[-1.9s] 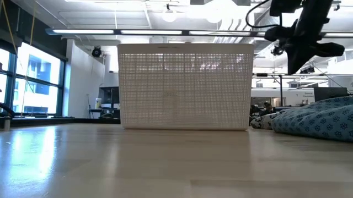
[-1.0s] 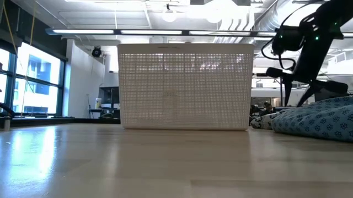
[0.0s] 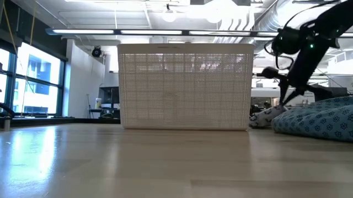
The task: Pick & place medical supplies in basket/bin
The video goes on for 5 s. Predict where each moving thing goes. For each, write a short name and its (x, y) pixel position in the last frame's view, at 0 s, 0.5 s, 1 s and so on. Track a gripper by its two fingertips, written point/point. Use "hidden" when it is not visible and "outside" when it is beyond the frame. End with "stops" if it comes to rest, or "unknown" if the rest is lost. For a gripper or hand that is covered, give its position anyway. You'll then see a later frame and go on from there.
white patterned folded cloth: (267, 117) (266, 66) (235, 62) (205, 58) (195, 73) (195, 90) (197, 103) (201, 109) (205, 111) (209, 113) (210, 115)
robot's right gripper: (279, 105)/(280, 105) (264, 55)/(264, 55) (232, 17)/(232, 17) (200, 32)/(200, 32) (191, 50)/(191, 50) (190, 66)/(190, 66) (196, 74)/(196, 74) (202, 78)/(202, 78) (205, 95)/(205, 95) (201, 87)/(204, 88) (180, 89)/(183, 91)

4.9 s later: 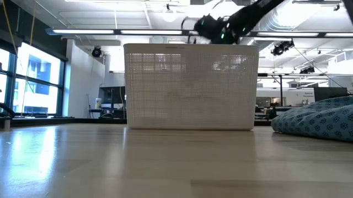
white patterned folded cloth: (210, 114) (213, 118) stops
robot's right gripper: (181, 80)/(184, 81) (183, 106)/(186, 107) (172, 78)/(175, 81) (177, 25)/(179, 29) outside outside outside outside outside outside outside

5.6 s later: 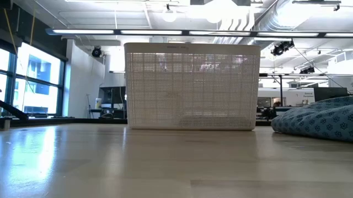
small grey and teal package: hidden hidden hidden hidden hidden hidden hidden (131, 6) (166, 21) (166, 64) (166, 95)
robot's left gripper: outside outside outside outside outside outside (2, 44)/outside outside (170, 23)/(175, 19) (169, 69)/(171, 69) (165, 96)/(166, 98)

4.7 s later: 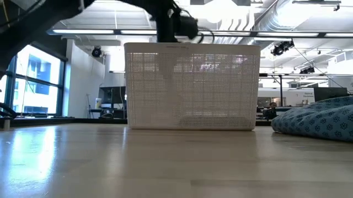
small grey and teal package: (168, 80) (164, 105) (162, 110) (160, 113) (159, 116) hidden hidden hidden hidden hidden hidden
robot's left gripper: (167, 83)/(169, 84) (159, 103)/(159, 104) (154, 110)/(154, 112) (151, 110)/(152, 112) (148, 111)/(150, 113) (145, 108)/(148, 111) (153, 95)/(158, 97) (162, 73)/(169, 73) (166, 37)/(174, 31) outside outside

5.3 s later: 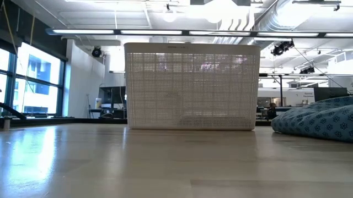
white patterned folded cloth: (215, 120) (215, 120) (215, 120) (215, 120) (215, 120) (215, 120) (225, 120) stops
white mesh basket: (192, 86) (192, 86) (192, 86) (192, 86) (192, 86) (192, 86) (201, 85) stops
robot's left gripper: outside outside outside outside outside outside outside (154, 3)/outside (141, 14)/(149, 7) (137, 7)/outside (138, 6)/outside
robot's right gripper: outside outside outside outside outside (202, 52)/(202, 52) (206, 87)/(206, 87) (206, 95)/(207, 95) (204, 85)/(210, 89) (209, 43)/(215, 49) (207, 3)/(211, 16)

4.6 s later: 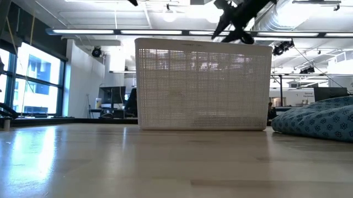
white patterned folded cloth: (227, 120) (227, 120) (226, 120) (218, 119) (215, 119) stops
white mesh basket: (202, 85) (202, 85) (201, 85) (195, 86) stops
robot's left gripper: (137, 6)/outside (138, 5)/outside (139, 5)/outside (139, 4)/outside (140, 4)/outside (140, 3)/outside (140, 3)/outside outside outside outside (83, 4)/(83, 4)
robot's right gripper: (211, 39)/(217, 45) outside/(211, 12) (204, 40)/(215, 49) (180, 61)/(191, 69) (178, 66)/(189, 73) (178, 64)/(188, 72) (176, 47)/(186, 57) (193, 3)/(200, 15) outside (261, 5)/(261, 5) (278, 24)/(278, 24)

